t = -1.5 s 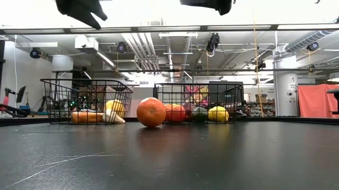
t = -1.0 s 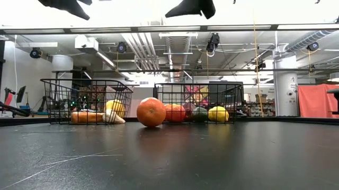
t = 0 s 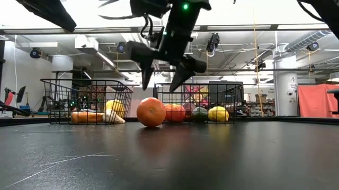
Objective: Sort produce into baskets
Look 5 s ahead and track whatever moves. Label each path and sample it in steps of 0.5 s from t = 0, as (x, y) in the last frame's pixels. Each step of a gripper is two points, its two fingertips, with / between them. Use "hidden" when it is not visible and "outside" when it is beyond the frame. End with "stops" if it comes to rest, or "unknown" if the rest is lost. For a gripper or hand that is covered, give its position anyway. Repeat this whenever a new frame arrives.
orange: (151, 112) (152, 112) (152, 112) (152, 112) (152, 58) (183, 44) (201, 71) (204, 90) (205, 101) (205, 105) (205, 105)
left gripper: (73, 32)/(76, 25) (73, 32)/(77, 26) (74, 32)/(78, 27) (75, 33)/(79, 28) (76, 34)/(80, 21) (76, 42)/(80, 28) (77, 42)/(81, 27) (78, 41)/(82, 26) (70, 44)/(71, 24) outside outside
right gripper: (144, 90)/(171, 91) (143, 96)/(169, 96) (141, 102)/(167, 101) (140, 108)/(164, 106) (144, 49)/(166, 53) (177, 39)/(194, 39) (196, 68)/(208, 64) (198, 87)/(210, 82) (197, 89)/(209, 85) (189, 73)/(201, 73) (178, 52)/(190, 57)

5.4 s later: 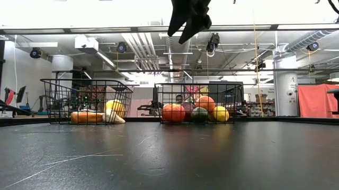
right gripper: (169, 35)/(181, 43) (169, 35)/(180, 43) (169, 34)/(180, 43) (168, 33)/(179, 41) (168, 32)/(179, 41) (167, 33)/(179, 41) (168, 35)/(179, 44) (170, 43)/(181, 50) (169, 43)/(180, 50) (169, 43)/(180, 50) (175, 44)/(185, 51)

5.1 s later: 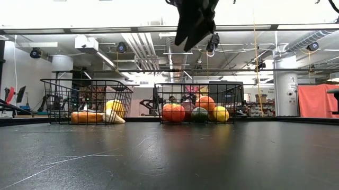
red bell pepper: hidden (28, 57) (60, 34) (93, 10) (104, 25) (99, 65) (99, 84) (99, 98) (100, 103) stops
left gripper: outside (17, 28)/(24, 25) outside outside outside (107, 68)/(102, 65) (109, 68)/(102, 66) (111, 68)/(103, 67) outside outside (117, 16)/(118, 9)
right gripper: (176, 45)/(186, 51) (182, 52)/(189, 60) (173, 41)/(181, 55) (165, 30)/(174, 50) (167, 24)/(175, 47) (176, 21)/(183, 44) (179, 22)/(185, 43) (181, 24)/(185, 44) (179, 17)/(180, 35) (175, 5)/(171, 19) (195, 0)/(186, 10)

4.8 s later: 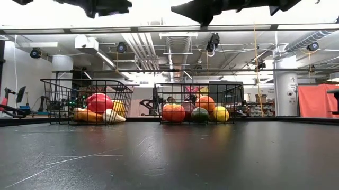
left gripper: (129, 12)/(132, 5) (99, 23)/(97, 15) (93, 49)/(92, 41) (85, 39)/(85, 31) (84, 45)/(85, 38) (85, 55)/(87, 48) (85, 62)/(89, 57) stops
right gripper: (179, 0)/(171, 9) (219, 0)/(209, 12) (251, 0)/(239, 13) (283, 0)/(261, 8) (283, 5)/(264, 14) (276, 11)/(261, 22) (270, 15)/(260, 28) stops

